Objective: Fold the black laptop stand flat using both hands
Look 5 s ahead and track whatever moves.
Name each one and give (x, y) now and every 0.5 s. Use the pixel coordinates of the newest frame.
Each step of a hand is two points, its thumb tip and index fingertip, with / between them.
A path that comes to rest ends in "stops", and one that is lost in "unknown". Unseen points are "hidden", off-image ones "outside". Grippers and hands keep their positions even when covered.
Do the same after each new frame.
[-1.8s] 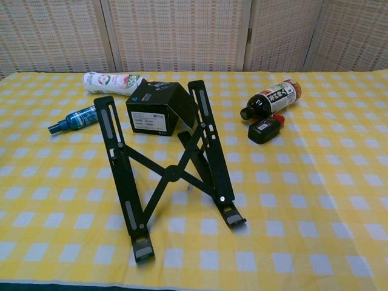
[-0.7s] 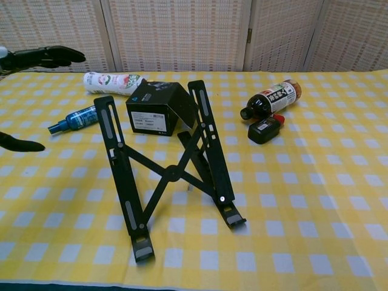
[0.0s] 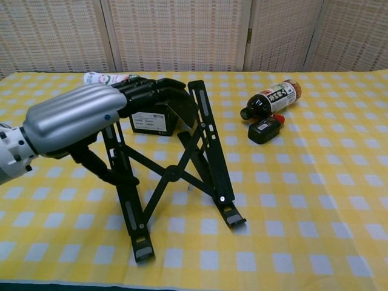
black folding laptop stand: (170, 167) (169, 167) (159, 163) (150, 159) (149, 158) (149, 158) (149, 158) (149, 158) (147, 159) (143, 161) (134, 173)
left robot hand: (138, 182)/(189, 97) (142, 172)/(187, 114) (124, 158)/(165, 114) (104, 155)/(142, 99) (74, 145)/(101, 73) (59, 133)/(77, 72) (70, 132)/(88, 83) (79, 134)/(96, 85) (79, 136)/(95, 87) (75, 138)/(94, 86) (67, 142)/(94, 85)
right robot hand: outside outside outside outside outside outside (323, 118)/(290, 57) (261, 115)/(241, 71) (193, 117)/(185, 85) (182, 131)/(165, 88) (200, 170)/(164, 109)

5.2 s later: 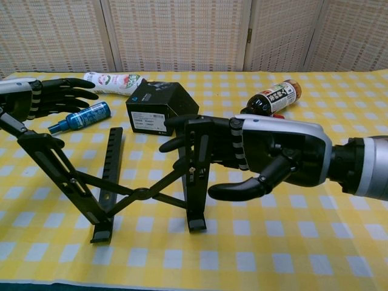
black folding laptop stand: (130, 181) (132, 180) (135, 181) (138, 190) (139, 190) (139, 190) (139, 190) (141, 187) (145, 181) (142, 185) (141, 187)
left robot hand: (64, 144)/(95, 85) (59, 145)/(92, 87) (55, 150)/(93, 93) (58, 161)/(97, 101) (55, 190)/(102, 125) (65, 215)/(107, 154) (82, 216)/(112, 171) (94, 210)/(119, 170) (97, 207)/(121, 173) (96, 208)/(119, 174) (95, 208)/(118, 175)
right robot hand: (209, 192)/(165, 122) (204, 183)/(174, 133) (198, 186)/(179, 148) (209, 198)/(183, 153) (239, 166)/(189, 104) (238, 138)/(186, 79) (239, 145)/(190, 89) (239, 147)/(192, 93) (237, 159)/(189, 102) (234, 177)/(182, 114) (234, 181)/(182, 117)

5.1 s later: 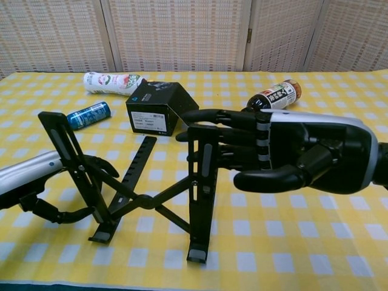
black folding laptop stand: (141, 187) (146, 181) (154, 180) (165, 186) (165, 193) (165, 193) (165, 193) (165, 193) (164, 192) (162, 190) (160, 188)
left robot hand: (95, 208)/(118, 176) (69, 179)/(94, 139) (43, 152)/(68, 105) (49, 141)/(75, 96) (79, 145)/(107, 98) (116, 156)/(147, 104) (128, 157)/(155, 105) (128, 161)/(154, 108) (129, 163)/(154, 109) (130, 167)/(157, 112) (133, 171)/(161, 116)
right robot hand: (235, 181)/(182, 117) (218, 165)/(183, 109) (217, 137)/(204, 92) (253, 113)/(242, 57) (268, 129)/(249, 67) (243, 193)/(226, 176) (230, 200)/(219, 189) (222, 205)/(212, 194) (212, 207)/(201, 197) (202, 206)/(192, 197) (192, 203)/(181, 194)

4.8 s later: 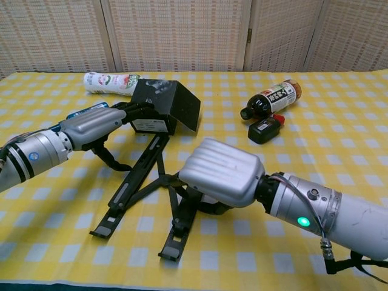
black folding laptop stand: (161, 189) (159, 186) (160, 187) (160, 187) (159, 186) (157, 185) (156, 184) (154, 183) (154, 183) (163, 187) (168, 191)
left robot hand: (132, 169)/(159, 113) (135, 174)/(163, 119) (115, 155)/(139, 93) (96, 144)/(117, 81) (83, 139)/(102, 76) (80, 142)/(99, 80) (78, 144)/(97, 83) (75, 145)/(94, 84) (74, 146)/(93, 84) (76, 147)/(95, 85) (76, 143)/(95, 80)
right robot hand: (196, 206)/(186, 196) (185, 200)/(173, 191) (188, 187)/(135, 149) (188, 197)/(126, 172) (186, 204)/(121, 187) (189, 208)/(123, 188) (189, 209)/(121, 185) (182, 204)/(117, 182) (178, 199)/(117, 179) (180, 199)/(138, 183) (186, 200)/(130, 176)

